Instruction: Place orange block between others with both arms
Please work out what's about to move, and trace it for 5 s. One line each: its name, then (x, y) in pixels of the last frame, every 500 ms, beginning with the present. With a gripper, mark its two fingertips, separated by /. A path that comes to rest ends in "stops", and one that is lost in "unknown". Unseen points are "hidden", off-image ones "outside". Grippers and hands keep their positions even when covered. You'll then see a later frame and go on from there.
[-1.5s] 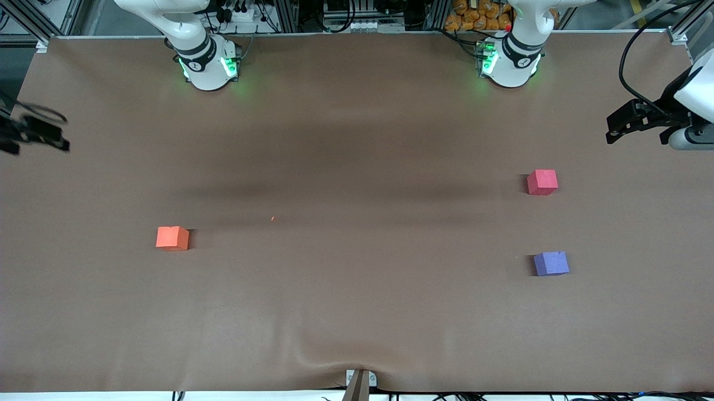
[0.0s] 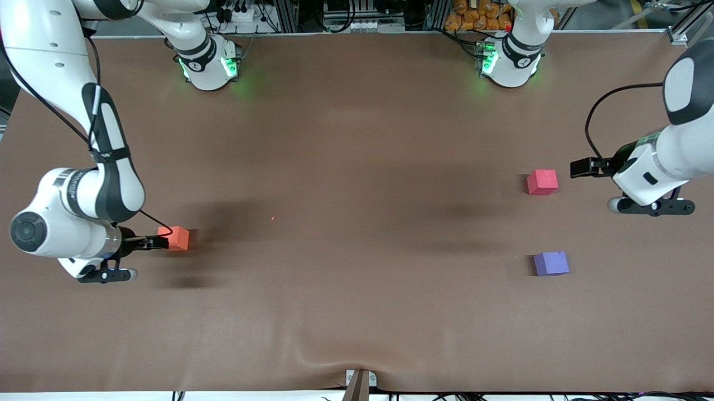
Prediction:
orange block: (172, 238) (172, 238) (172, 238) (175, 245) (205, 253) (287, 231) (350, 201) (362, 197) stops
robot's left gripper: (573, 174)/(614, 175) (570, 178)/(610, 178) (564, 178)/(604, 180) (563, 179)/(603, 180) (562, 180)/(601, 181) (563, 183)/(602, 185) (567, 183)/(607, 184) (568, 183)/(608, 184) (568, 183)/(607, 184) (555, 183)/(595, 184) (473, 198)/(511, 197)
robot's right gripper: (134, 247)/(165, 246) (147, 243)/(176, 241) (153, 240)/(181, 239) (162, 244)/(180, 242) (180, 261)/(199, 258) (287, 226)/(304, 226) (342, 198)/(358, 197) (352, 195)/(370, 195) (347, 199)/(376, 199) (274, 175)/(310, 175) (143, 120)/(186, 118)

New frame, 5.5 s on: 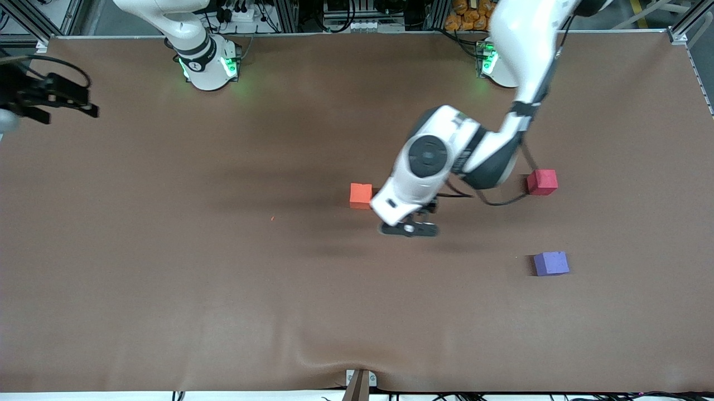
orange block: (360, 196) hidden (360, 196) (360, 196) (360, 196) hidden hidden (539, 233) (541, 230) (542, 228) (544, 225)
robot's left gripper: (382, 210)/(416, 211) (353, 202)/(383, 203) (341, 194)/(370, 197) (348, 195)/(377, 199) (350, 195)/(377, 198) (363, 201)/(381, 202) (465, 225)/(485, 224) (531, 234)/(550, 233) (535, 230)/(553, 230) stops
robot's right gripper: (51, 119)/(96, 113) (20, 118)/(69, 113) (24, 119)/(73, 113) (28, 122)/(76, 116) (30, 125)/(77, 119) (26, 131)/(74, 125) stops

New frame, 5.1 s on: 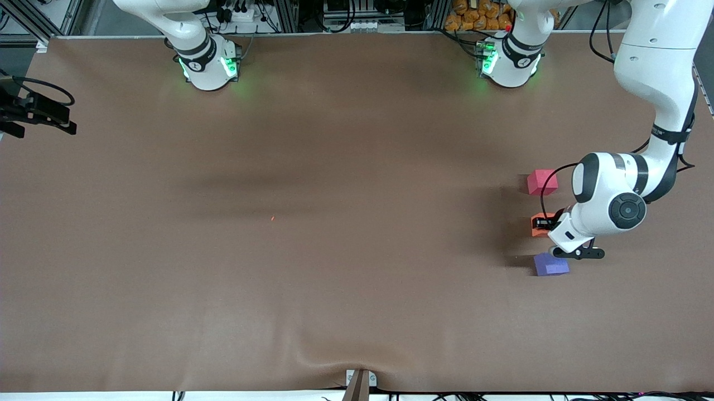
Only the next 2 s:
robot's left gripper: (538, 226)/(555, 227) (531, 231)/(561, 232) (565, 235)/(603, 235) (616, 219)/(664, 217) (613, 181)/(663, 180)

